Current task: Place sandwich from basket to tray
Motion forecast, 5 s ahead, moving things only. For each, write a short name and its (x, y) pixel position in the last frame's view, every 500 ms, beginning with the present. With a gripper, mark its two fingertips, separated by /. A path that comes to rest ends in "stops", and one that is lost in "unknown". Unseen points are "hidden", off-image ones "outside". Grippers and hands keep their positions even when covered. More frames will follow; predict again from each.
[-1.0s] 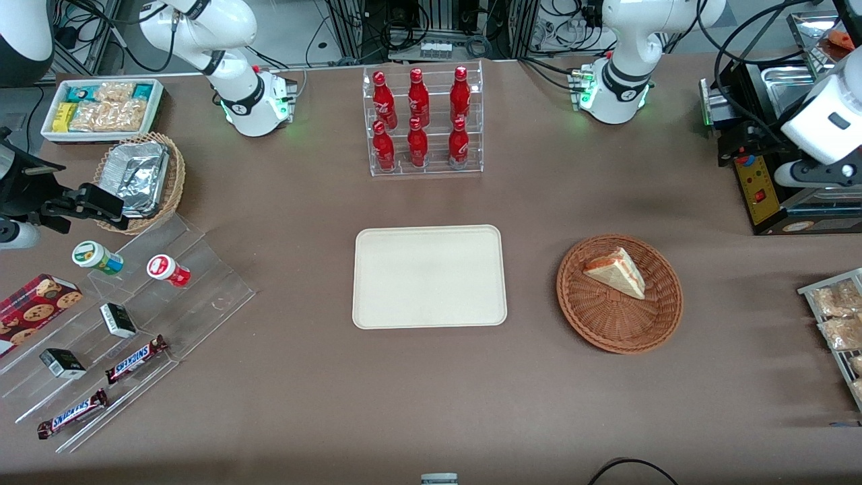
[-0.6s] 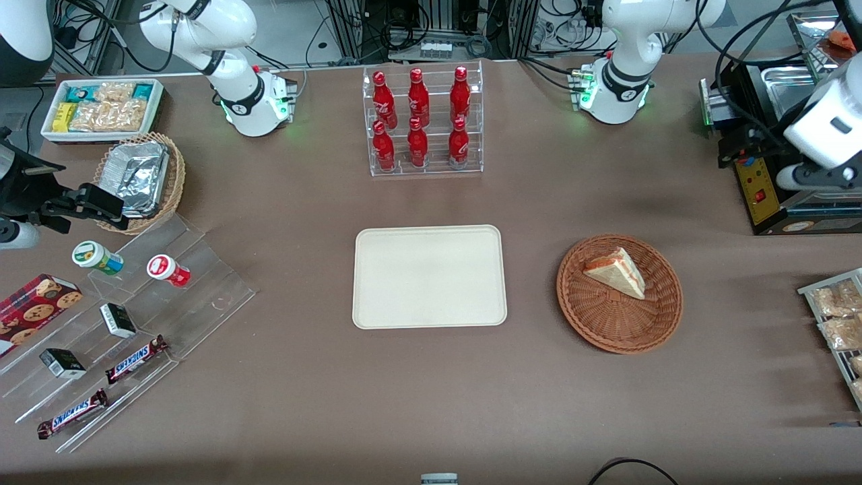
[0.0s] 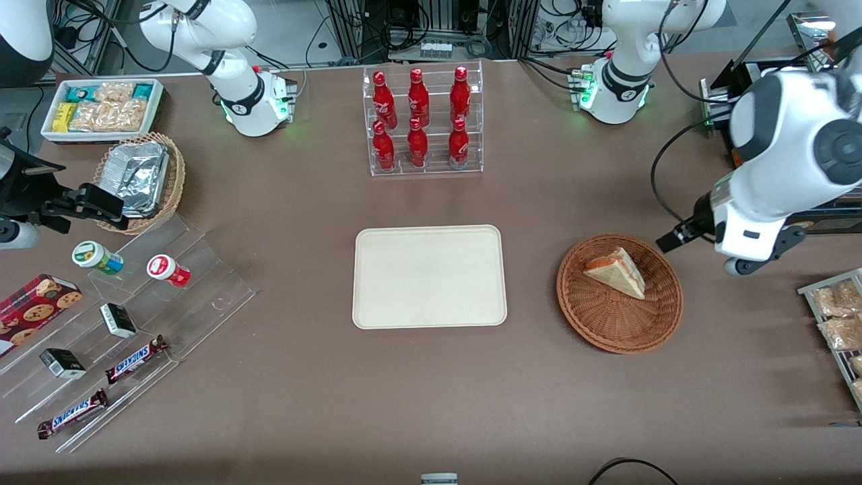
triangular sandwich: (617, 272) (617, 272) (617, 272) (617, 272) (617, 272) (617, 272) (617, 272) (610, 268) (567, 259) (475, 268) (435, 268)
gripper: (663, 244)/(699, 221) (639, 267)/(659, 236) (626, 268)/(643, 239) (619, 273)/(635, 244) (616, 274)/(632, 246) (608, 275)/(624, 248) (609, 273)/(619, 256) (613, 260)/(618, 253) (555, 236)/(561, 232) (464, 242)/(470, 240) (431, 240)/(437, 240)

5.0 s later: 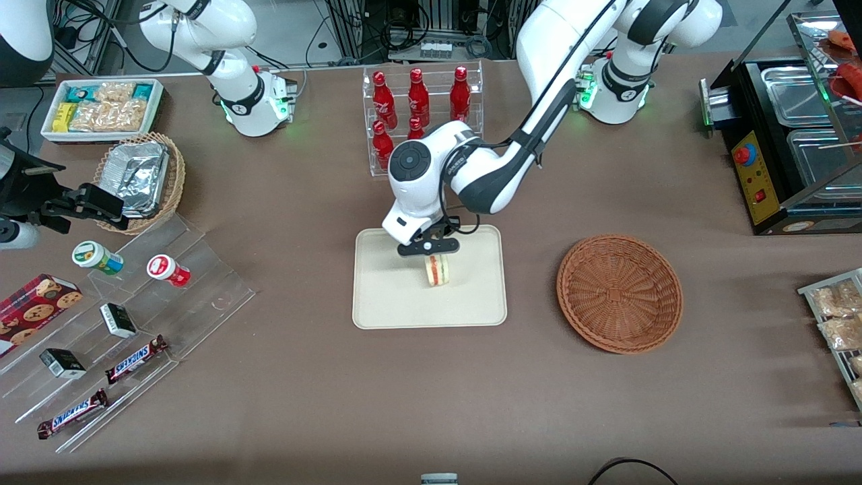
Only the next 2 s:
gripper: (432, 241)/(438, 240) (427, 251)/(433, 251) (430, 257)/(438, 257) (426, 249)/(463, 246) (515, 210)/(564, 199)

